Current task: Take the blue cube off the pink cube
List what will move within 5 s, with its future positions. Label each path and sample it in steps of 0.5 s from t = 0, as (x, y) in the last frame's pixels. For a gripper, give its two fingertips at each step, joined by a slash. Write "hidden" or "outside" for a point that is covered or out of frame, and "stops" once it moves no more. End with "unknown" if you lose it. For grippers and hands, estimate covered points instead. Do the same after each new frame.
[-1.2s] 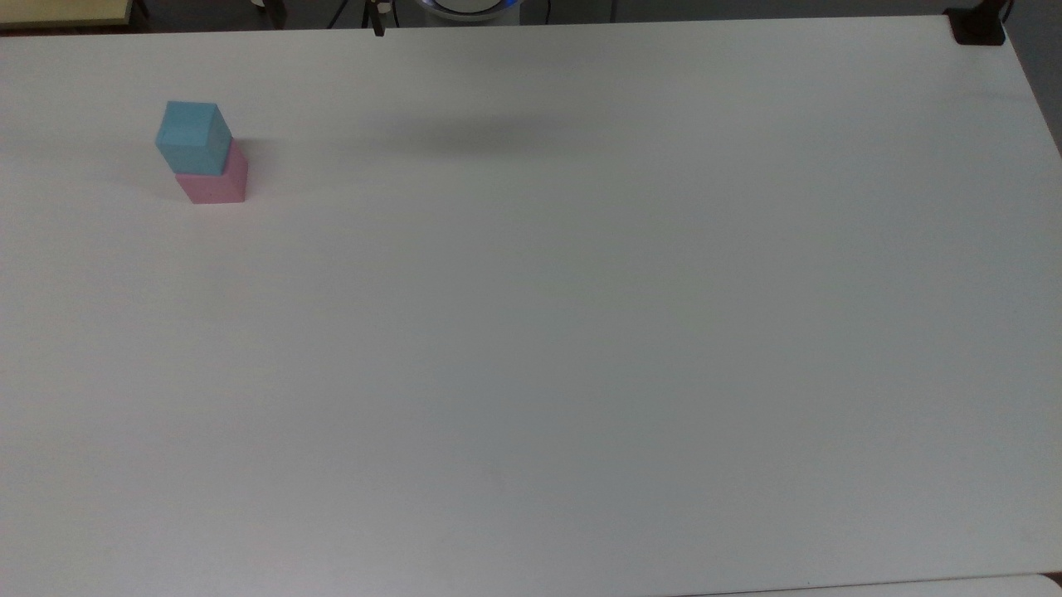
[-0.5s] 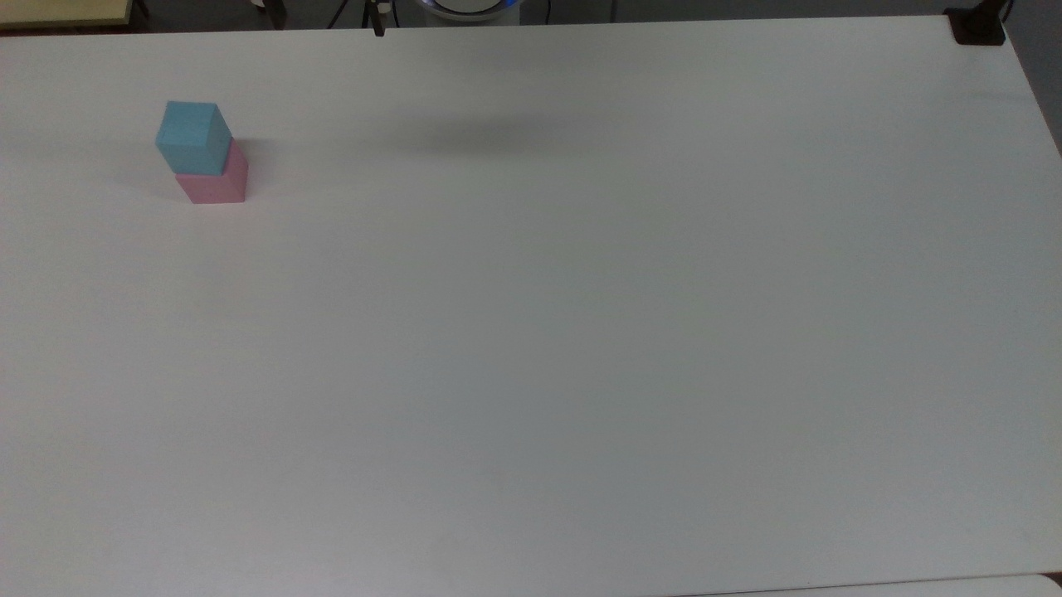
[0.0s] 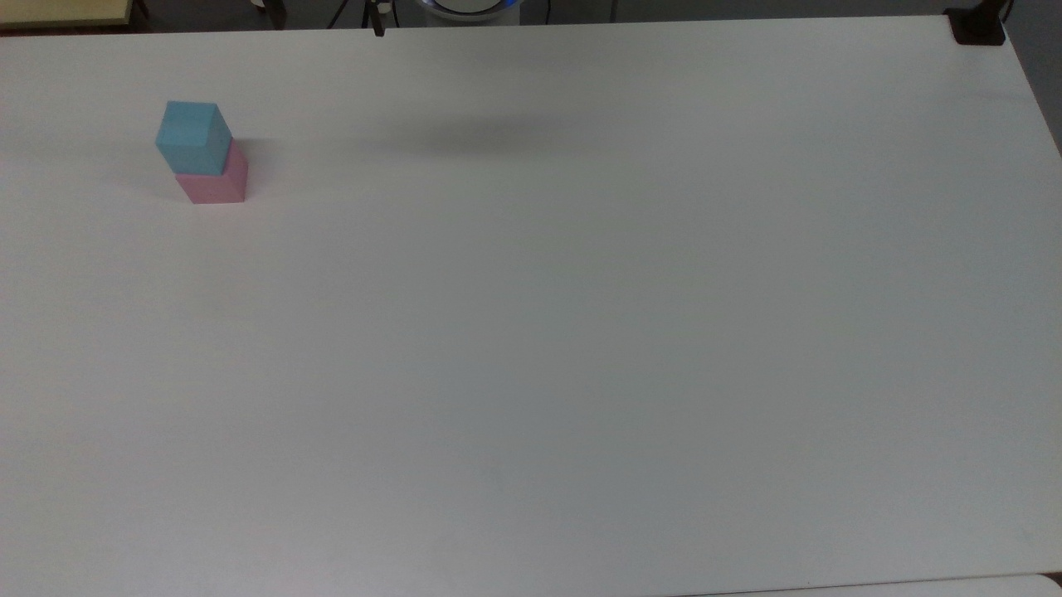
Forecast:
blue cube: (194, 138) (194, 138) (194, 138) (194, 138) (194, 138) (194, 138) (187, 136) (136, 125) (80, 133) (69, 157) (78, 181)
gripper: (284, 21)/(375, 25) (256, 20)/(349, 19) (185, 28)/(273, 13) (144, 76)/(224, 72) (150, 124)/(224, 129) (146, 125)/(217, 132) (166, 139)/(210, 143) (122, 124)/(169, 127) (46, 135)/(92, 137) (50, 161)/(95, 163) (26, 167)/(100, 170)

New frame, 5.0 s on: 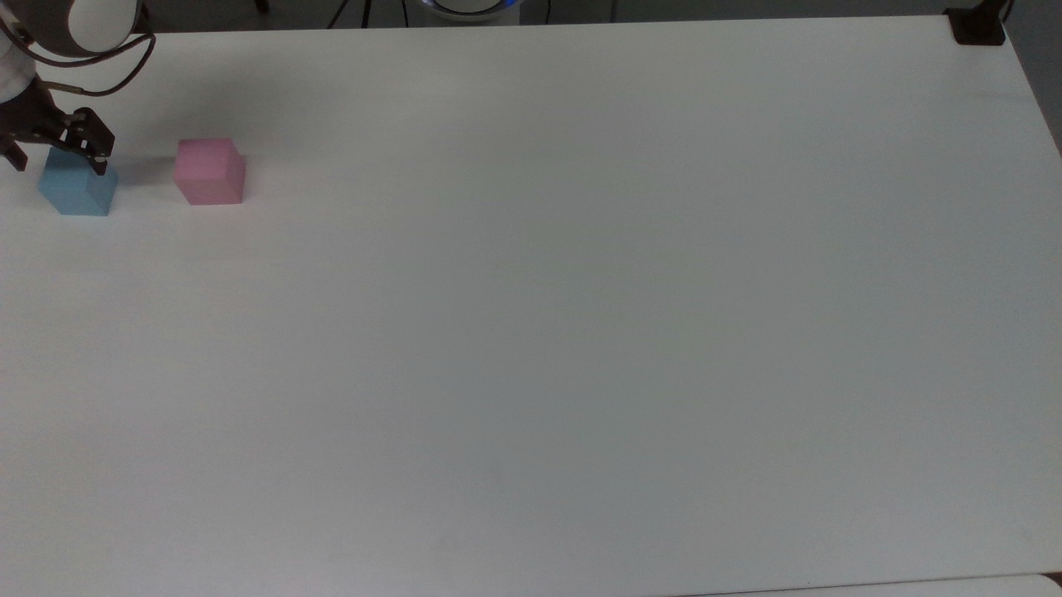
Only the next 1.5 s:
gripper: (26, 167)/(100, 170) (13, 136)/(89, 142) (117, 36)/(189, 55) (222, 21)/(306, 34)

